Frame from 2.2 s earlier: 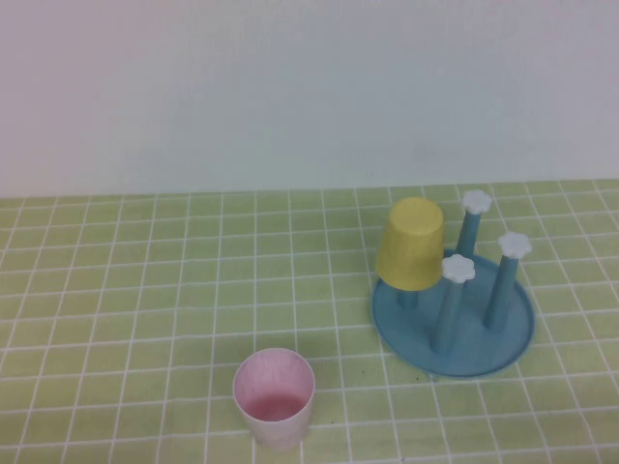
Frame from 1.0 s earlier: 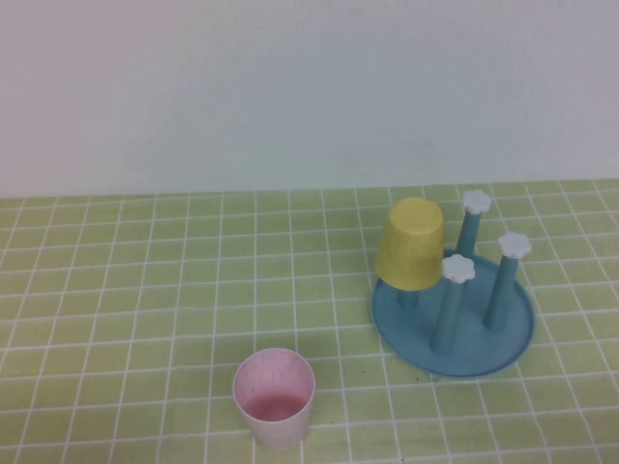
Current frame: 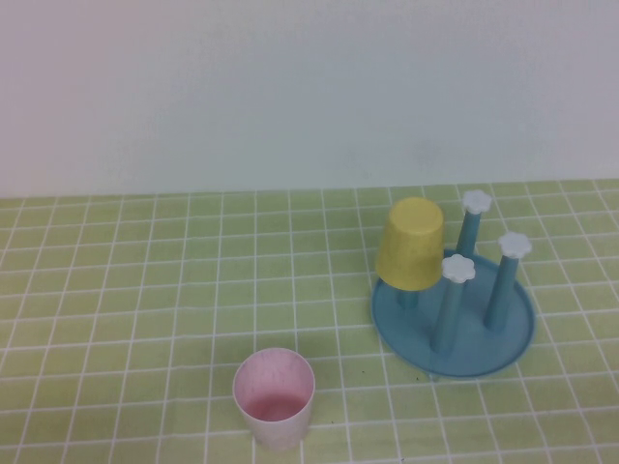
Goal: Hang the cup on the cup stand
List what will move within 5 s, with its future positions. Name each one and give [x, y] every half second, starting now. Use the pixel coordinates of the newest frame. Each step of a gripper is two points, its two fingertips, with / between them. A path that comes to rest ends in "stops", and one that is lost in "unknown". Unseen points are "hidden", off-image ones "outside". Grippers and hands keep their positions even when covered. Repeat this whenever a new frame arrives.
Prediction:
pink cup: [274, 398] [274, 398] [274, 398] [274, 398] [274, 398] [274, 398] [274, 398] [290, 376] [310, 349] [331, 321] [321, 331]
robot's left gripper: outside outside outside [7, 343]/[7, 343] [96, 308]/[121, 314] [175, 310]/[210, 319] [222, 327]/[254, 346] [255, 355]/[256, 355] [286, 327]/[286, 327] [299, 295]/[299, 295] [286, 307]/[286, 307]
robot's right gripper: outside outside outside outside outside outside [615, 416]/[615, 416] [613, 415]/[613, 415] [610, 419]/[610, 419] [601, 401]/[601, 401] [491, 383]/[491, 383]

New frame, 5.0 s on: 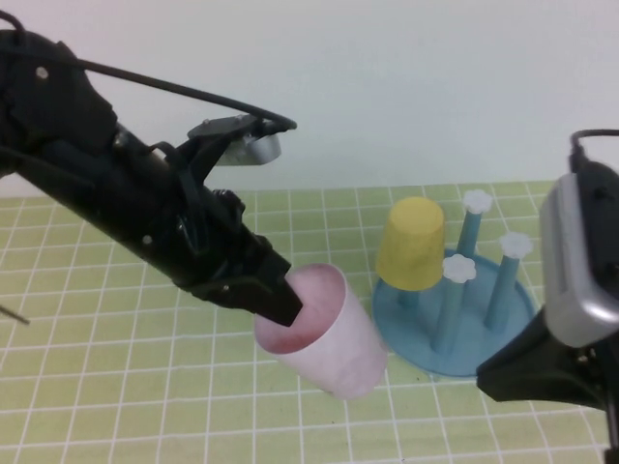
pink cup: [321, 331] [360, 321] [368, 310] [372, 305] [376, 308] [381, 321] [392, 357] [377, 354] [364, 345] [342, 335] [292, 296]
robot's left gripper: [286, 307]/[286, 307] [325, 294]/[325, 294] [339, 281]/[339, 281] [329, 275]/[346, 277] [265, 219]/[283, 229] [310, 369]/[323, 400] [313, 371]/[324, 406] [330, 365]/[340, 399] [323, 373]/[323, 373] [304, 365]/[304, 365] [282, 316]/[282, 316]
robot's right gripper: [491, 383]/[491, 383] [461, 379]/[466, 308] [419, 367]/[430, 288] [405, 367]/[414, 307] [408, 372]/[420, 315] [410, 379]/[422, 323] [431, 433]/[431, 369] [399, 424]/[395, 357] [393, 417]/[390, 350] [384, 418]/[392, 340] [438, 222]/[478, 230]

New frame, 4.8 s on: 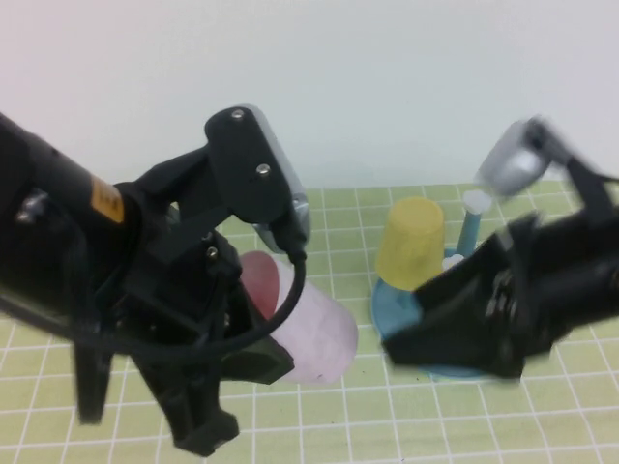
pink cup: [293, 317] [290, 265] [331, 249] [396, 244] [446, 238] [472, 232] [472, 233] [471, 231] [529, 200] [554, 169] [541, 160]
robot's left gripper: [272, 357]/[272, 357] [293, 285]/[293, 285] [337, 270]/[338, 270] [398, 259]/[398, 259] [431, 257]/[432, 257] [465, 259]/[465, 259] [467, 261]/[468, 261] [434, 237]/[457, 253] [441, 293]/[461, 314] [253, 267]/[253, 267] [195, 272]/[195, 272]
robot's right gripper: [392, 351]/[421, 305] [479, 70]/[487, 152] [514, 69]/[507, 160] [496, 170]/[489, 258] [496, 170]/[489, 258] [498, 168]/[491, 255] [496, 185]/[493, 251] [498, 181]/[498, 243] [578, 131]/[589, 175] [575, 128]/[608, 130] [536, 123]/[574, 100]

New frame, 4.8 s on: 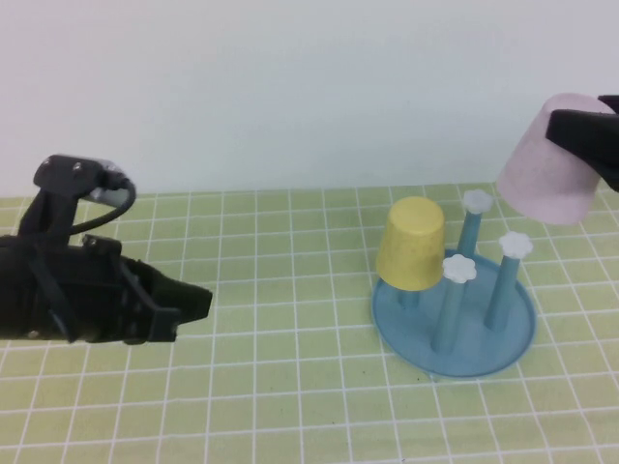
pink cup: [554, 160] [520, 160] [490, 168] [478, 187] [474, 189] [475, 228] stops
robot's left gripper: [206, 282]/[206, 282] [172, 255]/[172, 255] [163, 264]/[164, 264] [163, 263]/[163, 263] [164, 264]/[164, 264] [163, 264]/[164, 264] [145, 268]/[145, 268] [19, 323]/[19, 323] [18, 361]/[18, 361] [16, 356]/[16, 356] [22, 360]/[22, 360]
robot's right gripper: [559, 127]/[597, 112] [519, 119]/[556, 96] [485, 147]/[514, 129] [473, 167]/[498, 150] [472, 166]/[496, 150] [468, 168]/[499, 149] [479, 145]/[483, 143] [564, 57]/[564, 57] outside outside outside

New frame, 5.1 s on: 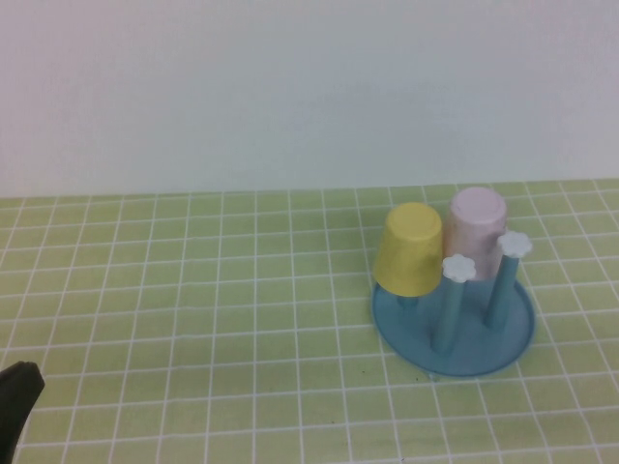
robot's left gripper: [26, 363]/[26, 363] outside outside stops

